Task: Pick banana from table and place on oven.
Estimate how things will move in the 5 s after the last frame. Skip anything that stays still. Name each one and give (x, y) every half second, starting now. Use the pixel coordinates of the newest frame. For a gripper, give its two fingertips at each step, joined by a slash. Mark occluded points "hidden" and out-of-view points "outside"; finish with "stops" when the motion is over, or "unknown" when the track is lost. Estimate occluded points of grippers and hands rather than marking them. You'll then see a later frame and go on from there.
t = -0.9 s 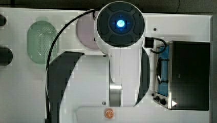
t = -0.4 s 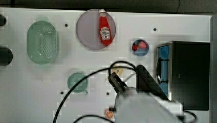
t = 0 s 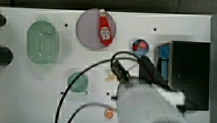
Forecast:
peeled toy banana: (115, 74) (115, 74) hidden hidden hidden hidden hidden hidden (174, 56) hidden hidden
gripper: (135, 90)/(119, 68) (124, 79)/(113, 64) (118, 81)/(109, 69) (113, 81)/(103, 71) (113, 77)/(107, 70) (110, 77)/(107, 73) (112, 77)/(108, 72) (128, 66)/(122, 58) (180, 68)/(175, 60) (198, 84)/(193, 79) (203, 82)/(192, 73)

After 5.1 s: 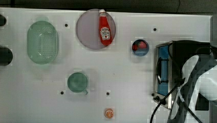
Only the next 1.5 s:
gripper: (204, 82)/(190, 71) (208, 77)/(189, 65) (178, 81)/(158, 62) (110, 69)/(93, 51)

